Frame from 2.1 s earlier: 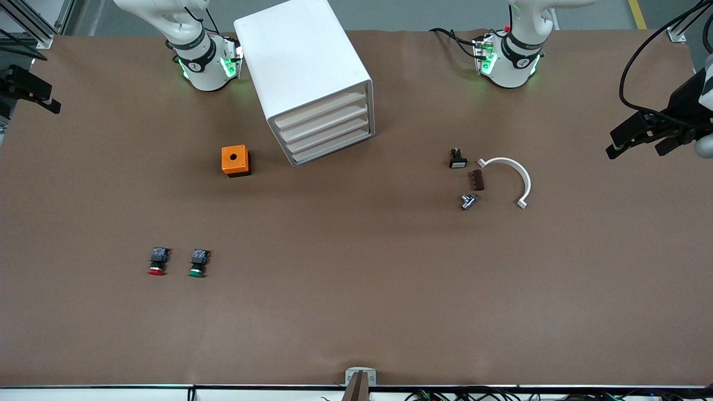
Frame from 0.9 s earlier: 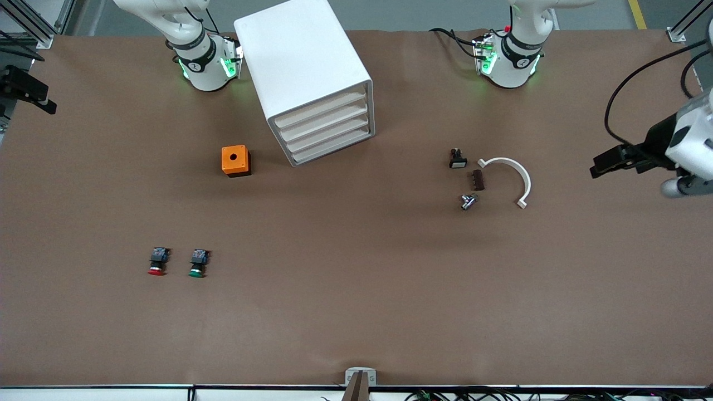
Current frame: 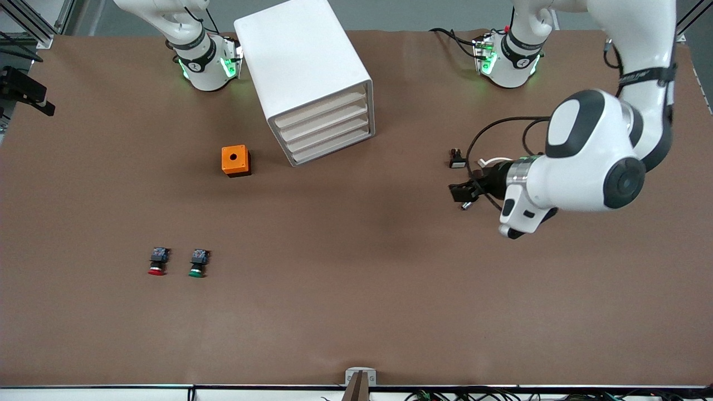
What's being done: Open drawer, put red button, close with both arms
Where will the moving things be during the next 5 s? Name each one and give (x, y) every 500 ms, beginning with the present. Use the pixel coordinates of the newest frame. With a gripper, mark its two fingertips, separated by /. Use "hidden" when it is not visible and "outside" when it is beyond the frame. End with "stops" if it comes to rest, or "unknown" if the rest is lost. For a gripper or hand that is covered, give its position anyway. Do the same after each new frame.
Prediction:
white drawer: (306, 77) (306, 77) (306, 77) (306, 77) (306, 77) (306, 77) (306, 77) (306, 77) (308, 80) (313, 92) (318, 103)
robot's left gripper: (453, 188)/(482, 172) (395, 189)/(413, 158) (365, 175)/(371, 145) (364, 159)/(366, 137) (357, 143)/(358, 130) (349, 129)/(349, 118) (344, 116)/(343, 109) (345, 111)/(345, 106) (345, 109)/(345, 106) (347, 113)/(347, 111) (356, 128)/(356, 126)
robot's right gripper: (2, 113)/(50, 111) (4, 113)/(52, 111) (5, 113)/(53, 111) (10, 114)/(57, 110) (5, 114)/(53, 111) (2, 114)/(50, 111) outside/(48, 112) (16, 130)/(62, 128) (29, 149)/(73, 147) (39, 161)/(80, 161) (45, 186)/(85, 186)

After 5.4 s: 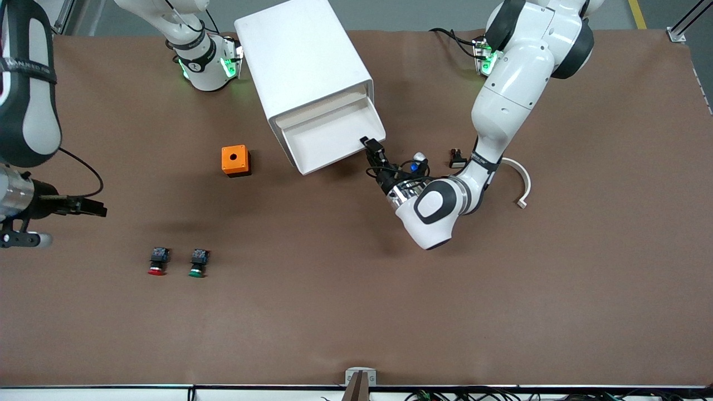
robot's left gripper: (362, 139)/(362, 137) (367, 147)/(366, 143) (372, 164)/(376, 148) (388, 191)/(401, 165) (401, 212)/(419, 186) (408, 239)/(428, 214) (411, 246)/(435, 222) (415, 244)/(442, 221) (410, 238)/(436, 216) (405, 233)/(431, 212) (406, 233)/(432, 212)
robot's right gripper: (66, 213)/(103, 215) (95, 239)/(128, 242) (115, 250)/(145, 254) (128, 253)/(156, 258) (137, 255)/(165, 260) (139, 253)/(167, 259) (141, 253)/(169, 258) (144, 253)/(170, 258) (156, 255)/(168, 257) (154, 255)/(166, 257) (159, 240)/(171, 244)

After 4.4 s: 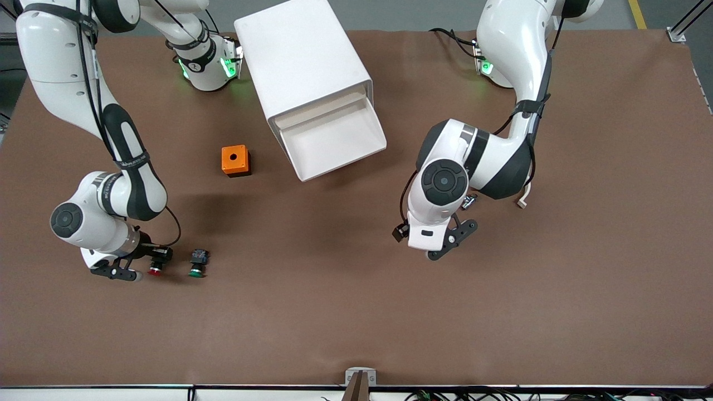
red push button: (158, 261) (157, 254) (182, 224) (231, 197) (280, 170) (322, 142) (338, 136) (343, 137) stops
robot's right gripper: (155, 255)/(167, 257) (157, 243)/(169, 247) (187, 210)/(199, 217) (244, 181)/(255, 190) (288, 158)/(298, 168) (328, 132)/(336, 143) (346, 128)/(353, 138) (349, 129)/(356, 140) (353, 129)/(359, 139) (355, 125)/(368, 149) (321, 134)/(345, 157)

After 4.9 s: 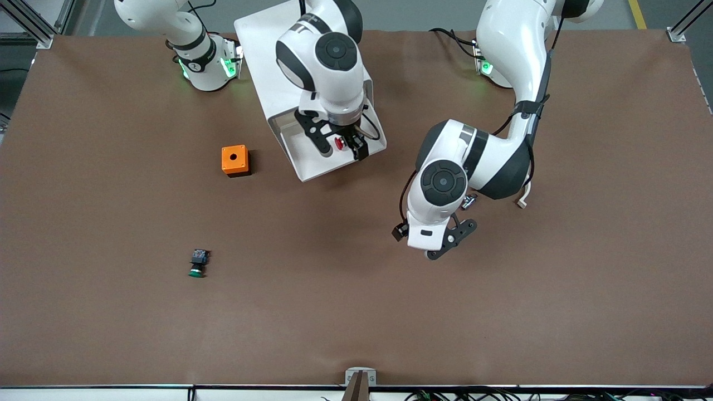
white drawer: (325, 119) (325, 119) (325, 119) (325, 119) (325, 119) (322, 111) (317, 100) (312, 88) (308, 81) stops
robot's left gripper: (404, 232)/(431, 212) (403, 232)/(430, 211) (381, 217)/(410, 199) (360, 199)/(389, 185) (337, 187)/(367, 176) (324, 169)/(354, 161) (315, 157)/(344, 148) (309, 148)/(337, 138) (306, 141)/(333, 129) stops
robot's right gripper: (336, 131)/(356, 155) (269, 151)/(300, 170) (169, 175)/(207, 184) (92, 172)/(132, 175) (52, 170)/(95, 171) (49, 170)/(92, 171) (45, 170)/(88, 171) (29, 168)/(72, 170) (30, 168)/(72, 170) (23, 169)/(67, 170) (28, 164)/(71, 165)

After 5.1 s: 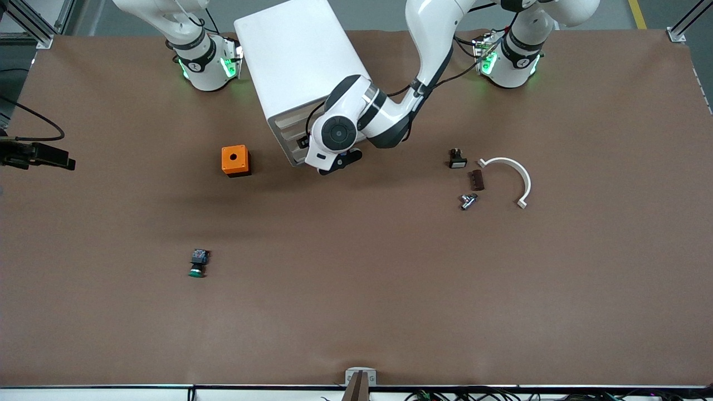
robot's left gripper: (306, 139)/(333, 127) (321, 162)/(349, 148) (377, 169)/(410, 154) (482, 160)/(520, 149) (572, 137)/(613, 133) (597, 120)/(638, 119) (591, 133)/(632, 133) (602, 140)/(643, 140) (637, 137)/(685, 137) (634, 159)/(683, 159) (635, 161)/(684, 160)
robot's right gripper: (28, 164)/(71, 165) (11, 161)/(57, 162) outside/(47, 147) (10, 141)/(55, 140) (10, 132)/(55, 131) (4, 127)/(52, 126) (4, 126)/(52, 125) (6, 124)/(54, 123) (7, 124)/(55, 123) stops

